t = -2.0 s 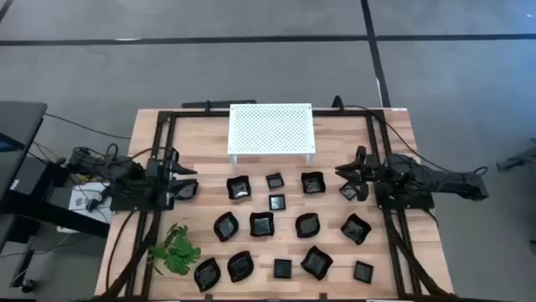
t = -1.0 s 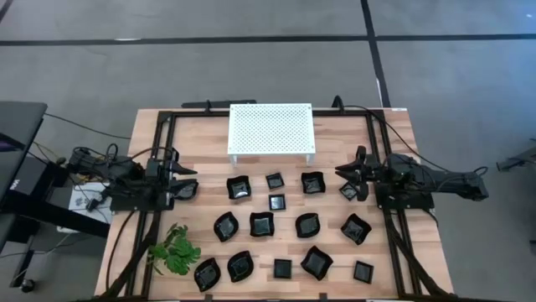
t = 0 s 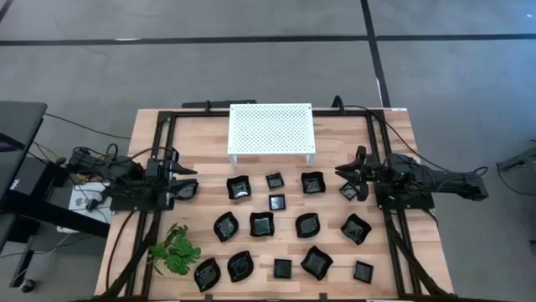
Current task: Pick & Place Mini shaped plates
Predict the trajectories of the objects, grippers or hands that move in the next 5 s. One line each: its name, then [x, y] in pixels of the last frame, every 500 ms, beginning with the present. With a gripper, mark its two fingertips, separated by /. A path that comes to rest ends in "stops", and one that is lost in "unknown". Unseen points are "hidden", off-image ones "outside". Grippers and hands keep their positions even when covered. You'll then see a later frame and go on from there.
robot's left gripper: [198, 173]/[197, 179] [198, 173]/[197, 179] [198, 173]/[197, 179] [198, 173]/[197, 179] [198, 173]/[197, 179] [195, 171]/[195, 177] [194, 169]/[194, 176] [204, 167]/[203, 173] [235, 175]/[237, 183] [244, 194]/[247, 203] [242, 194]/[245, 203]
robot's right gripper: [335, 172]/[335, 168] [335, 172]/[335, 168] [335, 172]/[335, 168] [335, 172]/[335, 168] [335, 172]/[335, 168] [335, 172]/[335, 168] [335, 171]/[335, 168] [352, 146]/[353, 142] [336, 154]/[337, 150] [316, 169]/[317, 160] [314, 172]/[315, 164]

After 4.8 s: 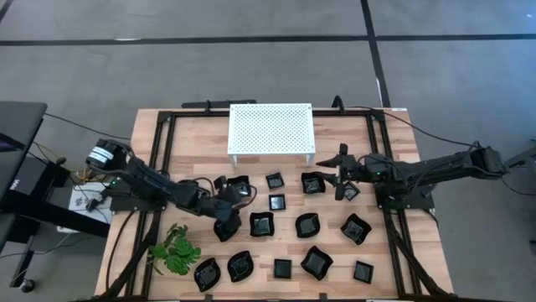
black wavy square plate: [239, 187] [239, 187] [248, 173] [251, 159] [247, 144] [243, 130] stops
robot's left gripper: [243, 196]/[246, 204] [241, 193]/[244, 199] [253, 199]/[253, 199] [253, 157]/[253, 157] [247, 140]/[247, 140] [245, 137]/[245, 139] [244, 140]/[246, 146] [225, 188]/[227, 194] [192, 196]/[196, 200] stops

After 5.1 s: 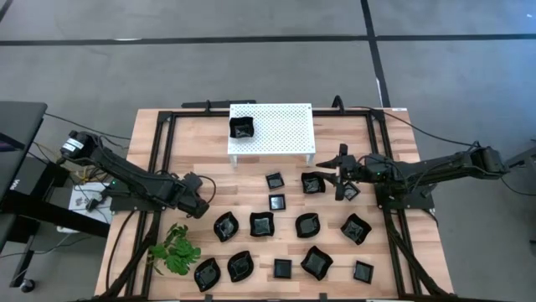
black leaf-shaped plate: [185, 190] [185, 190] [185, 190] [186, 189] [198, 187] [241, 176] [270, 158] [282, 137] [288, 130] stops
robot's left gripper: [194, 193]/[196, 195] [195, 196]/[197, 198] [196, 194]/[200, 198] [186, 191]/[190, 195] [196, 191]/[196, 191] [253, 193]/[253, 193] [287, 149]/[287, 149] [290, 138]/[290, 138] [290, 133]/[291, 137] [297, 151]/[298, 156] [281, 172]/[282, 178]

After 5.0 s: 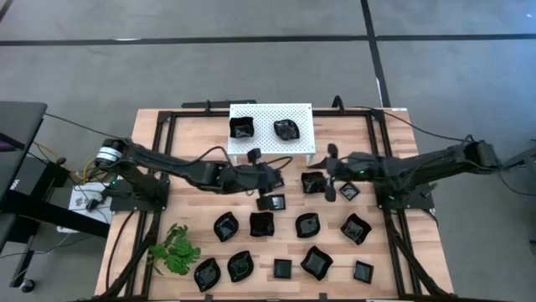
robot's left gripper: [281, 172]/[282, 178] [270, 169]/[272, 175] [269, 168]/[271, 174] [269, 169]/[271, 174] [270, 169]/[271, 174] [267, 169]/[269, 175] [263, 170]/[265, 176] stops
robot's right gripper: [305, 176]/[306, 169] [285, 206]/[284, 199] [277, 214]/[275, 207] [276, 209]/[275, 206] [279, 207]/[279, 207] [283, 200]/[283, 200] [278, 219]/[275, 210] [279, 210]/[277, 205] [279, 209]/[279, 209] [281, 203]/[281, 203] [292, 167]/[292, 167]

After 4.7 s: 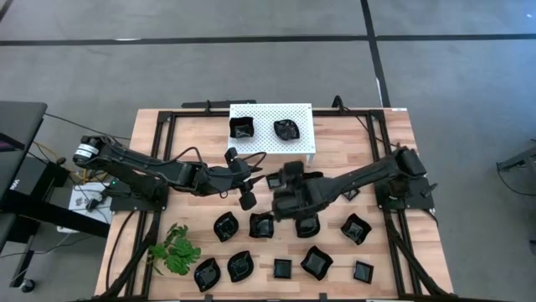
black leaf-shaped plate: [286, 129] [286, 129] [286, 129] hidden [295, 121] stops
robot's right gripper: [288, 183]/[288, 183] [286, 160]/[286, 160] [272, 149]/[272, 149] [278, 137]/[278, 137] [274, 137]/[274, 137] [273, 141]/[273, 137] [284, 151]/[284, 143] [308, 199]/[307, 192] [282, 197]/[281, 189] [276, 188]/[275, 183] [276, 187]/[276, 187]

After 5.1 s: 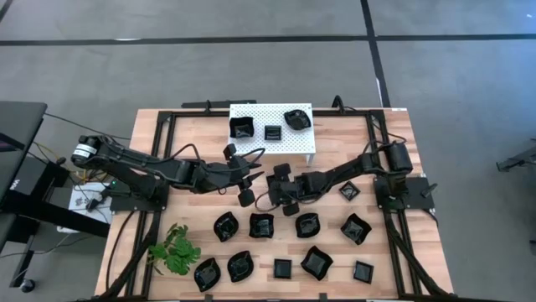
small black square plate: [275, 181] [275, 178] [276, 159] hidden hidden hidden hidden hidden hidden [274, 131] [274, 131]
robot's right gripper: [275, 190]/[275, 190] [272, 190]/[272, 190] [275, 166]/[275, 166] [271, 143]/[271, 143] [273, 137]/[273, 137] [272, 138]/[272, 137] [272, 136]/[272, 136] [272, 138]/[273, 133] [278, 144]/[279, 139] [313, 171]/[314, 166] [318, 192]/[318, 188]

